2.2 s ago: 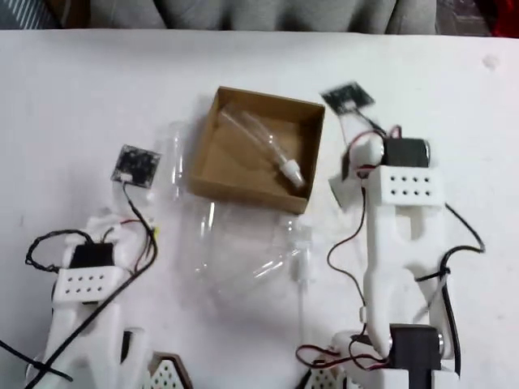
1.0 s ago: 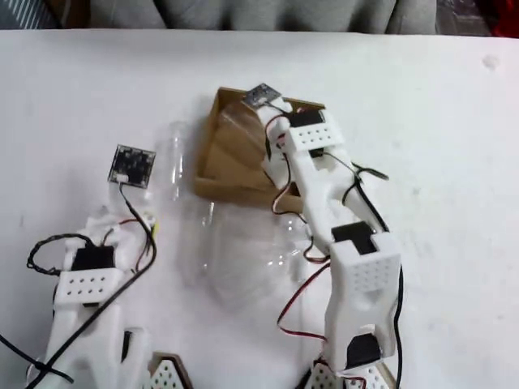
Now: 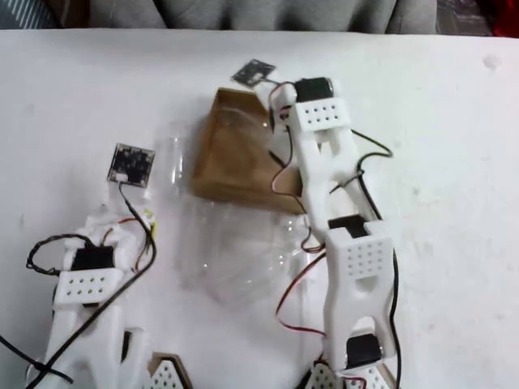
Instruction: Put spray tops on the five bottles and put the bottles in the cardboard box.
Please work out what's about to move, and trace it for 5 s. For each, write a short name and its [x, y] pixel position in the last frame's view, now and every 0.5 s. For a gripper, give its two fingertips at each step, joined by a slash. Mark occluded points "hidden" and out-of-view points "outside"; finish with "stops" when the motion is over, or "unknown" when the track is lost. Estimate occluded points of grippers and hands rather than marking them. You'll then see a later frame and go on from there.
cardboard box: [257, 151] [253, 150] [250, 149] [249, 149] [245, 149] [238, 149] stops
clear bottle with spray top: [264, 135] [254, 130] [248, 130] [248, 140] [246, 145] [240, 146] stops
right gripper: [281, 166]/[297, 148] [276, 154]/[287, 132] [273, 152]/[281, 130] [278, 158]/[284, 135] [274, 161]/[277, 138] [259, 163]/[263, 139] [247, 148]/[250, 122] [251, 137]/[266, 125] [254, 131]/[280, 131] [259, 144]/[284, 146] [264, 158]/[287, 161]

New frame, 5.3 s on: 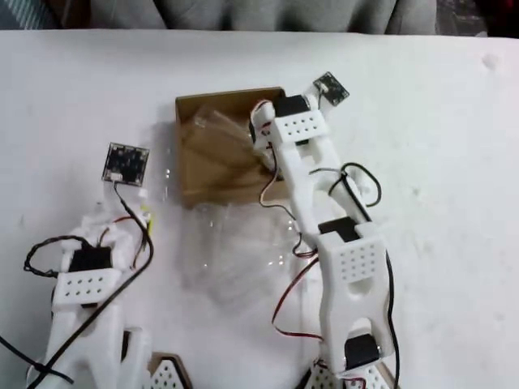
cardboard box: [236, 148] [238, 148] [242, 148] [242, 148] [243, 149] stops
clear bottle with spray top: [239, 142] [242, 144] [242, 145] [229, 151] [231, 150] [237, 148] [242, 145] [232, 138] [222, 130] [212, 123] [209, 120]
right gripper: [268, 166]/[289, 170] [274, 165]/[292, 174] [275, 165]/[293, 176] [253, 171]/[274, 169] [255, 172]/[273, 163] [263, 172]/[276, 157] [271, 173]/[280, 152] [253, 160]/[260, 138] [235, 148]/[241, 125] [217, 136]/[221, 112] [206, 132]/[223, 114]

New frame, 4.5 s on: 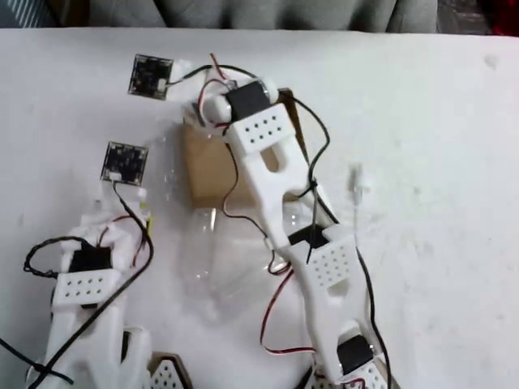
clear bottle with spray top: [212, 123] [209, 120] [206, 117] [203, 115] [200, 113] stops
left gripper: [129, 225]/[150, 224] [129, 225]/[150, 224] [127, 224]/[148, 223] [126, 223]/[147, 222] [126, 223]/[147, 221] [126, 223]/[147, 221] [128, 224]/[149, 223] [125, 219]/[148, 218] [114, 184]/[141, 180] [131, 159]/[159, 155] [144, 147]/[180, 144]
right gripper: [217, 136]/[221, 112] [206, 132]/[223, 114] [198, 126]/[222, 114] [205, 129]/[230, 116] [221, 139]/[245, 122] [269, 164]/[294, 148] [336, 216]/[357, 209] [362, 259]/[379, 257] [362, 270]/[378, 268] stops

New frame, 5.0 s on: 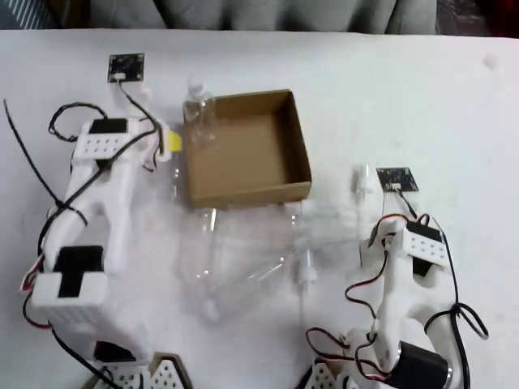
clear plastic bottle: [172, 165] [164, 166] [101, 177] [87, 190] [85, 193] [84, 194] [69, 203] [41, 220] stops
left gripper: [144, 147]/[180, 144] [148, 150]/[184, 148] [88, 188]/[125, 184] [71, 204]/[109, 203] [60, 196]/[101, 190] [73, 156]/[96, 153] [45, 168]/[63, 170] [0, 189]/[6, 184] [0, 199]/[0, 192] [0, 201]/[0, 194] [0, 208]/[4, 199]

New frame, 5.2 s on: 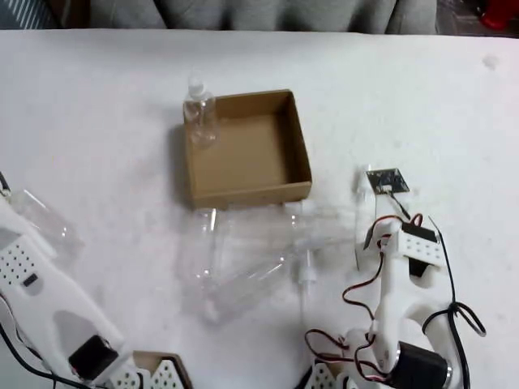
clear plastic bottle: [46, 222] [47, 223] [54, 229] [62, 236] [65, 239] [65, 239] [66, 239] [66, 238] [70, 241] [81, 241] [98, 239]
left gripper: [0, 213]/[8, 202] [0, 214]/[9, 202] [0, 222]/[13, 213] [0, 233]/[18, 225] [0, 226]/[15, 221] [38, 225]/[48, 232] [66, 227]/[78, 253] [71, 225]/[87, 270] [66, 229]/[100, 259] [66, 228]/[111, 237] [78, 226]/[132, 227]

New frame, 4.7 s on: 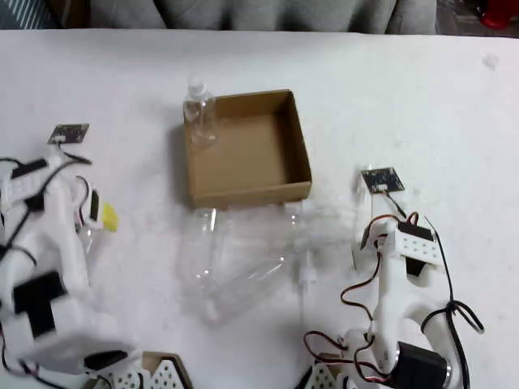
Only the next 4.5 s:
clear plastic bottle: [87, 241] [105, 237] [105, 239] [105, 242] [105, 243] [107, 246] [116, 245] stops
left gripper: [67, 226]/[115, 226] [85, 226]/[143, 227] [87, 226]/[141, 237] [88, 226]/[140, 247] [89, 227]/[139, 254] [92, 233]/[135, 257] [103, 233]/[141, 244] [109, 231]/[149, 234] stops
right gripper: [356, 270]/[373, 267] [356, 271]/[373, 267] [355, 272]/[372, 269] [355, 274]/[372, 270] [354, 276]/[371, 271] [354, 276]/[371, 271] [354, 276]/[371, 271] [354, 276]/[371, 271] [357, 260]/[375, 255] [323, 276]/[340, 267]

